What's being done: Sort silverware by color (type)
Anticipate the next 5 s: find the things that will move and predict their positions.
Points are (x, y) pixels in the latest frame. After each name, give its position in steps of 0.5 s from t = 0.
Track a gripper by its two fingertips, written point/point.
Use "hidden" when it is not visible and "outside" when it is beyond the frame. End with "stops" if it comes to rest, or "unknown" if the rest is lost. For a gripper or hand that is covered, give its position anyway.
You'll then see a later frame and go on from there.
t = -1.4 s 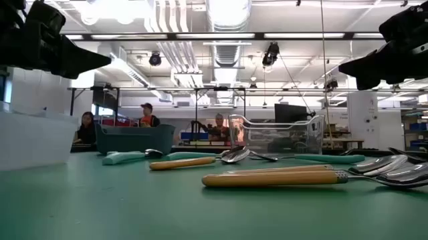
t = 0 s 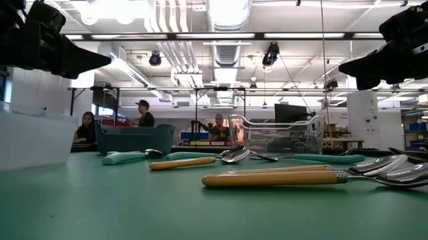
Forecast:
robot's left gripper: (110, 61)/(110, 61) (110, 61)/(110, 61) (110, 61)/(110, 61) (110, 61)/(110, 61) (109, 33)/(109, 33) (107, 13)/(107, 13) (115, 28)/(115, 28) (119, 27)/(119, 27) (117, 27)/(117, 27) outside (132, 2)/(132, 2)
robot's right gripper: (338, 85)/(338, 85) (338, 85)/(338, 85) (338, 85)/(338, 85) (338, 85)/(338, 85) (338, 84)/(338, 84) (338, 82)/(338, 83) (337, 80)/(337, 80) (329, 50)/(329, 50) (307, 26)/(307, 26) (287, 19)/(287, 19) outside

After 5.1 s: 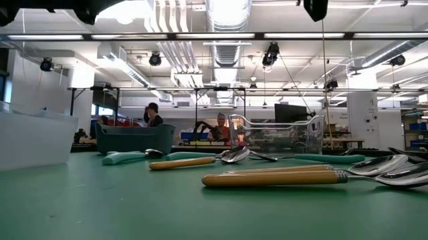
robot's right gripper: outside (259, 13)/(259, 13) (251, 40)/(251, 40) (269, 64)/(269, 65) (276, 82)/(276, 82) (284, 94)/(284, 95) (301, 96)/(301, 96) (278, 91)/(278, 91) (272, 104)/(273, 104) (310, 134)/(309, 134) (296, 136)/(295, 136)

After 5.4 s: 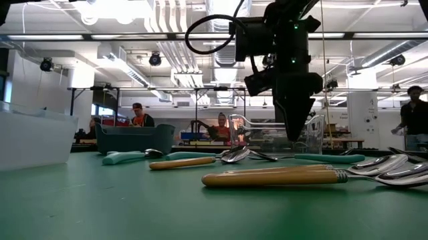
teal-handled spoon: (310, 158) (310, 158) (310, 158) (311, 158) (308, 155) (296, 142) (261, 125) (210, 86) (190, 65) (210, 74) (241, 91)
robot's right gripper: (295, 140)/(292, 139) (297, 148)/(296, 146) (304, 161)/(303, 158) (304, 163)/(303, 162) (301, 160)/(301, 159) (289, 141)/(289, 141) (254, 124)/(255, 125) (195, 79)/(196, 80) (180, 50)/(181, 50) (209, 74)/(210, 74) (256, 100)/(256, 100)

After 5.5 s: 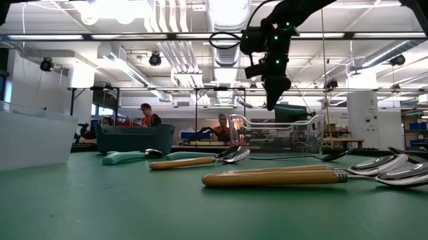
teal-handled spoon: (273, 109) (271, 106) (269, 103) (270, 111) (276, 122) (275, 129) (270, 131) (270, 133) (270, 135) stops
robot's right gripper: (269, 110)/(269, 109) (267, 103)/(267, 103) (266, 103)/(266, 102) (266, 114)/(266, 114) (274, 125)/(274, 124) (274, 131)/(273, 131) (267, 132)/(267, 132) (267, 132)/(267, 132) (268, 136)/(267, 136) stops

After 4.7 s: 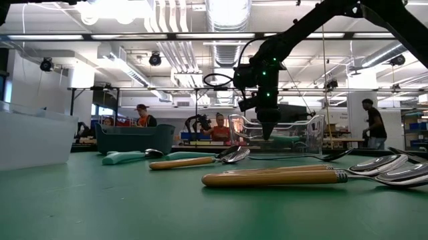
teal-handled spoon: (270, 137) (270, 137) (271, 137) (272, 139) (271, 139) (272, 139) (272, 140) (271, 141) (272, 143) stops
robot's right gripper: (266, 138)/(266, 138) (267, 138)/(267, 138) (269, 138)/(269, 138) (268, 139)/(268, 139) (267, 139)/(267, 139) (269, 139)/(268, 139) (268, 140)/(268, 140) (266, 141)/(265, 141) (268, 143)/(268, 143) (271, 146)/(271, 146) (270, 146)/(270, 146)

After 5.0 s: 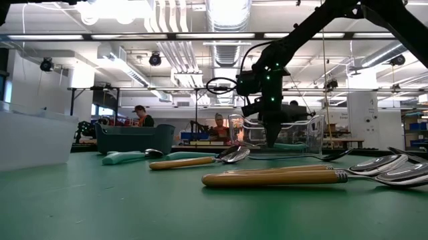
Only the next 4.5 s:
teal-handled spoon: (274, 145) (274, 145) (274, 145) (274, 144) (270, 139) (268, 139) (268, 141) (270, 146) (270, 147) (271, 151)
robot's right gripper: (270, 146)/(270, 146) (271, 147)/(270, 147) (270, 147)/(269, 147) (271, 144)/(271, 144) (267, 138)/(267, 138) (265, 139)/(266, 139) (264, 141)/(265, 141) (267, 146)/(267, 146) (267, 146)/(268, 146) (265, 138)/(268, 138)

